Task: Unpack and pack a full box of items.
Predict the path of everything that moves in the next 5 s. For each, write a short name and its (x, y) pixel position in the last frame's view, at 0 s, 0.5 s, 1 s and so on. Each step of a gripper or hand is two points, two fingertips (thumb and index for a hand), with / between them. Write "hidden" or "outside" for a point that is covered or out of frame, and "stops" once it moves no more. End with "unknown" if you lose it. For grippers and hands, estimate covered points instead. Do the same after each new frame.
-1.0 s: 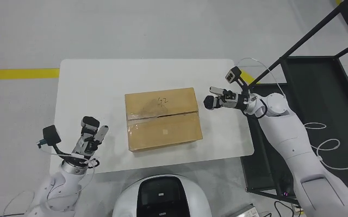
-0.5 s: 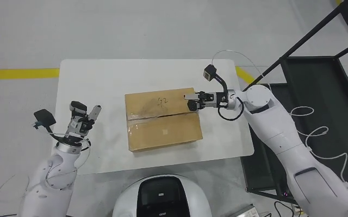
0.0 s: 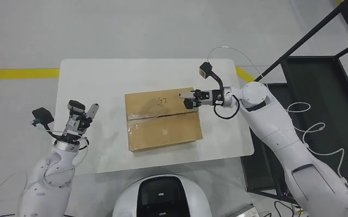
robot's left gripper: (79, 99)/(98, 106) (65, 92)/(89, 104) (60, 88)/(80, 102) (60, 88)/(80, 102) (60, 88)/(80, 102) (60, 88)/(80, 102) (60, 88)/(80, 102) (60, 88)/(80, 102) (60, 88)/(80, 102) (60, 88)/(80, 102) (31, 84)/(53, 93)
robot's right gripper: (181, 94)/(184, 102) (159, 100)/(166, 107) (135, 108)/(151, 111) (138, 104)/(157, 109) (153, 103)/(170, 112) (165, 103)/(178, 111) (153, 101)/(169, 104) (154, 105)/(172, 113) (177, 100)/(190, 113) (150, 102)/(163, 109) (121, 110)/(138, 115)

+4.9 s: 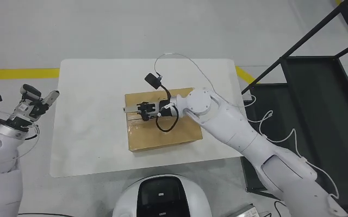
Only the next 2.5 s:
robot's left gripper: (36, 85)/(59, 93) (41, 90)/(58, 99) (51, 91)/(69, 101) (61, 86)/(80, 98) (66, 82)/(86, 94) (81, 85)/(100, 96)
robot's right gripper: (124, 109)/(141, 114) (112, 116)/(130, 120) (135, 105)/(149, 113) (172, 98)/(180, 110) (197, 97)/(201, 110) (215, 89)/(210, 102)

